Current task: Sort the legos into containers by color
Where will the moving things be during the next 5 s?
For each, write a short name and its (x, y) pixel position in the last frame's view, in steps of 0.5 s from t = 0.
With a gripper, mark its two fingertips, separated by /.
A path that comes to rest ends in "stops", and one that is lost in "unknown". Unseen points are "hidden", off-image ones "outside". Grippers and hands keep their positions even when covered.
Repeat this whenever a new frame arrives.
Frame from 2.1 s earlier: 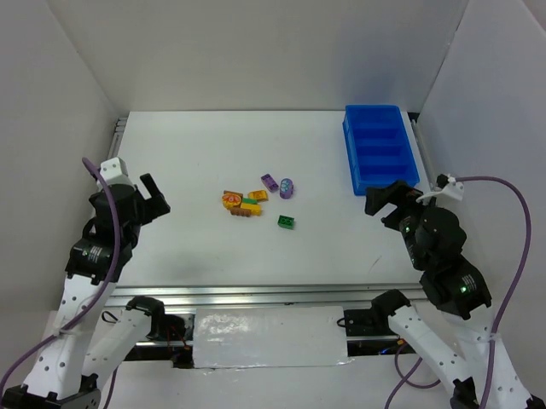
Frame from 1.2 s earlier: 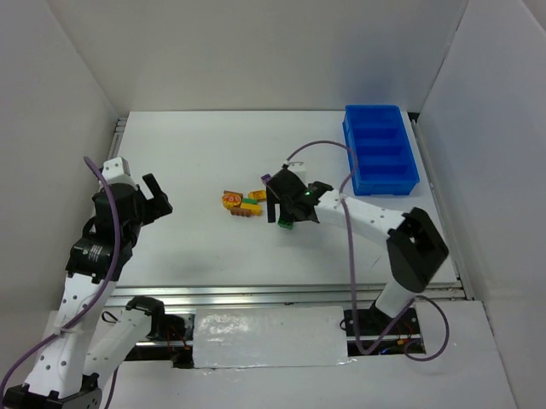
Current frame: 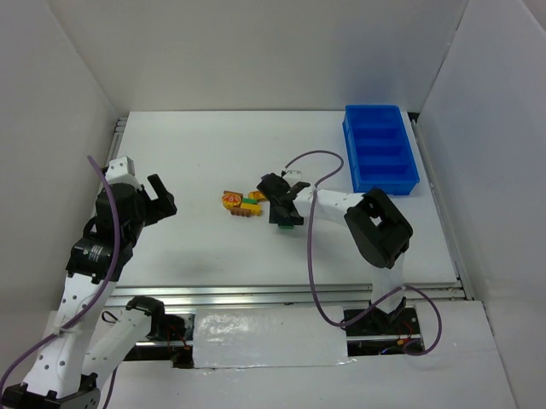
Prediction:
dark green lego brick: (286, 222) (287, 223) hidden (365, 166) hidden hidden hidden hidden hidden hidden hidden
robot's left gripper: (140, 205)/(172, 195) (140, 205)/(172, 195) (142, 204)/(173, 194) (149, 204)/(181, 195) (154, 204)/(185, 197) (154, 204)/(186, 197) (158, 205)/(189, 198) (205, 221)/(230, 207) (219, 220)/(239, 204) (220, 221)/(236, 207) (223, 223)/(237, 209)
robot's right gripper: (279, 220)/(296, 221) (281, 220)/(296, 222) (337, 160)/(353, 163) (371, 161)/(387, 166) (374, 171)/(388, 176) (370, 166)/(393, 175) (345, 155)/(371, 162) (321, 179)/(346, 184) (312, 189)/(335, 192) (308, 192)/(331, 194) (306, 192)/(329, 193)

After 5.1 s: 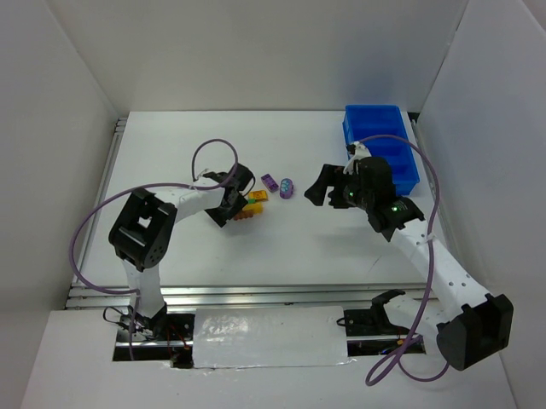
long yellow lego brick: (253, 208) (253, 208) (253, 208) hidden hidden hidden hidden hidden hidden (299, 223) (299, 226)
brown lego plate: (243, 215) (247, 217) (250, 219) (250, 220) (248, 220) hidden hidden hidden hidden (295, 233) (297, 233)
robot's left gripper: (223, 223)/(238, 209) (230, 223)/(239, 213) (225, 225)/(246, 208) (239, 212)/(259, 212) (247, 216)/(260, 217) (240, 220)/(257, 221) (240, 219)/(256, 221) (248, 221)/(251, 222) (270, 224)/(273, 227) (290, 242)/(292, 246) (290, 237)/(293, 242)
robot's right gripper: (306, 192)/(328, 193) (304, 195)/(327, 196) (303, 196)/(326, 197) (304, 196)/(326, 196) (304, 195)/(327, 196) (304, 196)/(326, 196) (303, 196)/(326, 196) (304, 195)/(327, 195) (303, 189)/(323, 193) (294, 198)/(308, 203) (291, 219)/(302, 221)

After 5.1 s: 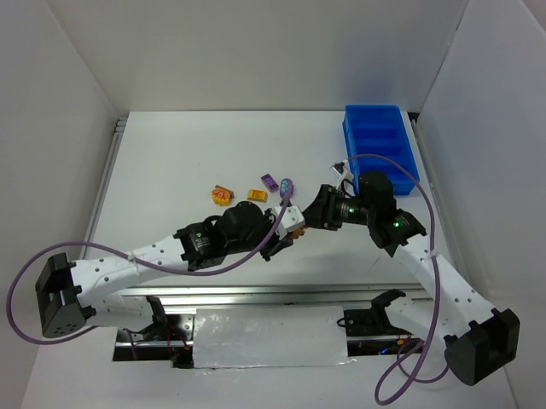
green lego brick: hidden hidden (309, 197) (331, 181) (332, 176) (338, 175) (343, 174) (340, 176) (338, 179) (334, 186) (333, 187)
long yellow lego brick: (299, 227) (302, 217) (309, 206) (329, 193) (328, 187) (335, 186) (340, 185) (338, 187) (336, 190) (332, 196) (332, 196)
brown lego plate: (297, 233) (296, 223) (301, 211) (314, 194) (314, 189) (320, 187) (324, 185) (321, 189) (319, 192) (316, 199) hidden
robot's left gripper: (290, 238)/(293, 242) (277, 219)/(294, 248) (285, 206)/(306, 226) (285, 201)/(302, 207) (304, 191)/(311, 205) (312, 188)/(316, 204) (317, 189)/(320, 207) (321, 203)/(330, 218) (323, 196)/(326, 216) (324, 187)/(329, 207) (327, 190)/(331, 204)
robot's right gripper: (293, 220)/(300, 221) (293, 217)/(298, 217) (310, 198)/(315, 195) (333, 187)/(335, 182) (331, 182)/(331, 177) (338, 181)/(338, 175) (344, 180)/(345, 173) (353, 182)/(355, 172) (335, 185)/(335, 178) (333, 192)/(332, 184) (333, 193)/(332, 186)

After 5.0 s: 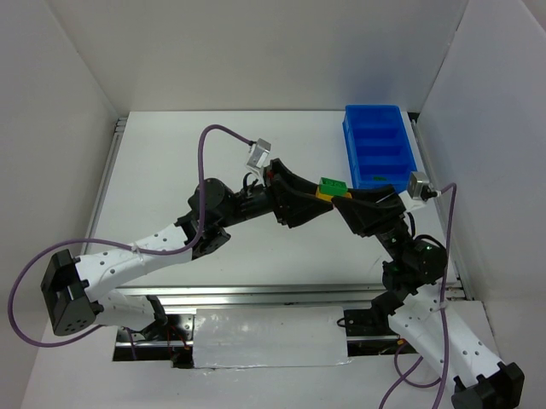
green lego brick: (333, 187) (335, 191) (329, 201) (311, 220) (305, 227) (304, 227) (308, 215) (332, 179) (359, 149) hidden hidden
long yellow lego brick: (332, 196) (333, 199) (326, 208) (307, 229) (300, 237) (300, 236) (298, 235) (285, 219) (244, 195) (192, 189) (186, 193)
robot's left gripper: (327, 190)/(331, 204) (328, 193)/(330, 202) (322, 206)/(324, 218) (303, 224)/(302, 239) (297, 226)/(297, 241) (297, 228)/(298, 242) (296, 226)/(297, 240) (288, 220)/(291, 234) (215, 177)/(229, 179) (179, 190)/(193, 189) (173, 191)/(188, 189)
robot's right gripper: (333, 193)/(332, 186) (334, 194)/(333, 186) (316, 195)/(324, 174) (304, 228)/(309, 198) (301, 234)/(301, 220) (298, 234)/(297, 222) (299, 227)/(301, 215) (314, 187)/(321, 179) (373, 147)/(382, 153) (390, 153)/(398, 160) (388, 153)/(396, 160)

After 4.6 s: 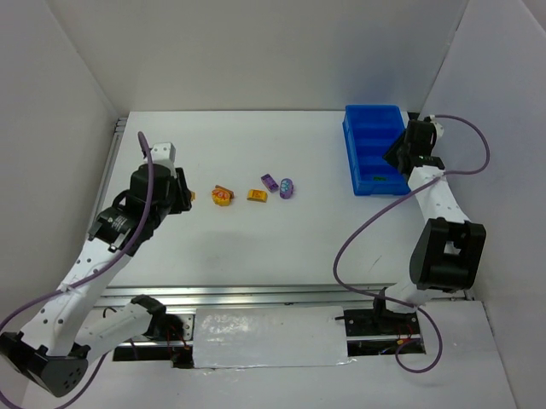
green lego brick: hidden hidden hidden hidden (379, 163) hidden hidden hidden (364, 175) (370, 175) (370, 176)
long yellow lego brick: (189, 195) (186, 192) (184, 190) (182, 183) (186, 157) (193, 157) (200, 166) (200, 164) (201, 161) (220, 156) (237, 161)
brown lego plate: hidden hidden hidden (181, 184) (183, 160) (190, 160) (196, 168) (196, 166) (196, 163) (213, 158) (229, 164)
robot's left gripper: (176, 194)/(190, 193) (172, 191)/(186, 189) (172, 190)/(187, 188) (171, 188)/(186, 186) (164, 146)/(177, 141) (187, 165)/(198, 160) (191, 166)/(203, 161) (191, 160)/(203, 157) (191, 160)/(204, 157) (205, 149)/(217, 147) (228, 157)/(238, 157)
robot's right gripper: (389, 154)/(397, 161) (387, 154)/(395, 160) (386, 154)/(395, 160) (384, 155)/(392, 162) (382, 151)/(388, 159) (385, 164)/(391, 173) (389, 153)/(394, 162) (386, 164)/(391, 173) (384, 158)/(393, 177) (390, 136)/(399, 156) (350, 130)/(365, 143)

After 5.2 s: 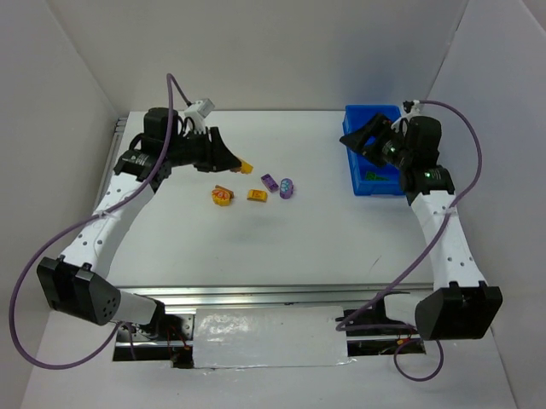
long yellow lego brick: (242, 165) (252, 201) (258, 224) (259, 225) (257, 223) (254, 221) (258, 220) (258, 220) (262, 218) (280, 193) (329, 148)
brown lego plate: (234, 168) (240, 202) (245, 224) (245, 225) (244, 223) (242, 214) (244, 214) (244, 214) (245, 217) stops
robot's left gripper: (233, 163)/(241, 163) (246, 200)/(251, 205) (254, 219)/(253, 226) (256, 218)/(255, 226) (255, 219)/(254, 226) (255, 213)/(253, 229) (254, 216)/(253, 227) (254, 218)/(253, 227) (254, 218)/(252, 227) (252, 224)/(250, 233) (250, 215)/(252, 223)
robot's right gripper: (342, 138)/(357, 148) (288, 202)/(297, 202) (273, 225)/(273, 215) (258, 237)/(257, 228) (255, 235)/(255, 229) (254, 233)/(254, 227) (258, 231)/(258, 224) (260, 233)/(259, 226) (261, 232)/(260, 225) (275, 209)/(276, 203) (355, 144)/(363, 151)

